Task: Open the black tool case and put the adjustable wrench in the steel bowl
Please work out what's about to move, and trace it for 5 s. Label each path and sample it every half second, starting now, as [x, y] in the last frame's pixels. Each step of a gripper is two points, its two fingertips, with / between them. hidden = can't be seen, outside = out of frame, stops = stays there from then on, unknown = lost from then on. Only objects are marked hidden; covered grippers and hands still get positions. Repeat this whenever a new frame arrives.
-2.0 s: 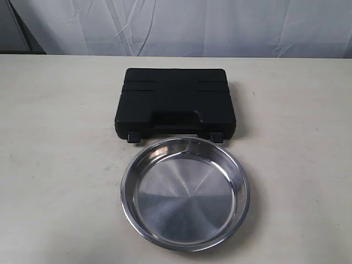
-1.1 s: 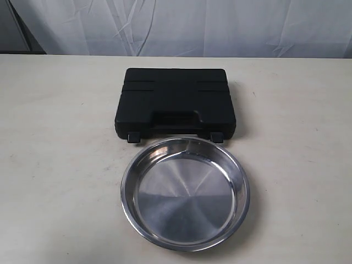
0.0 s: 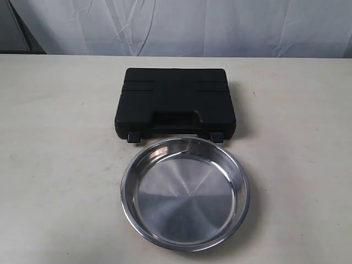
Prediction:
black tool case: [175, 104] [175, 104] [175, 104] [175, 104] [175, 104] [175, 104] [174, 104] [178, 101] [201, 84] [238, 79] [254, 78]
adjustable wrench: hidden hidden hidden hidden hidden hidden hidden hidden [200, 102] [221, 103] [223, 104]
robot's right gripper: outside [208, 85]/[208, 85] [189, 108]/[189, 108] [163, 126]/[167, 121] [163, 138]/[173, 124] [166, 139]/[172, 129] [163, 129]/[169, 121] [161, 105]/[167, 97] [183, 44]/[192, 39] [244, 17]/[251, 18] [289, 16]/[296, 15]

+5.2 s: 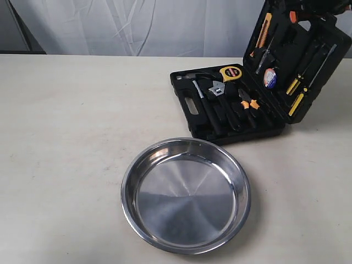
black tool case: [260, 78] [261, 85] [261, 98] [261, 98] [261, 98] [261, 98] [261, 98] [261, 98] [261, 98] [257, 96] [255, 94]
adjustable wrench: [224, 105] [224, 105] [224, 105] [224, 105] [224, 105] [224, 105] [224, 105] [224, 106] [223, 107] [222, 100] [225, 94]
robot's right gripper: [289, 21]/[312, 16] [311, 22]/[340, 17] [288, 15]/[308, 16] [202, 70]/[202, 71] [256, 84]/[257, 84] [215, 85]/[215, 85] [217, 88]/[221, 88] [212, 101]/[230, 98] [216, 108]/[225, 106] [211, 96]/[220, 95] [213, 82]/[222, 80]

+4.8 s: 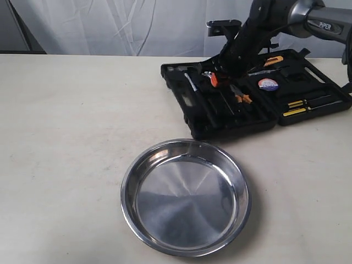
adjustable wrench: [223, 94] [226, 95] [224, 108] [194, 174] [196, 190] [195, 194] stops
robot's right gripper: [212, 87]/[221, 85] [215, 85]/[224, 84] [212, 97]/[223, 95] [174, 172]/[184, 165] [178, 191]/[188, 185] [175, 191]/[190, 182] [173, 155]/[173, 155] [204, 83]/[204, 83] [332, 48]/[332, 48] outside outside

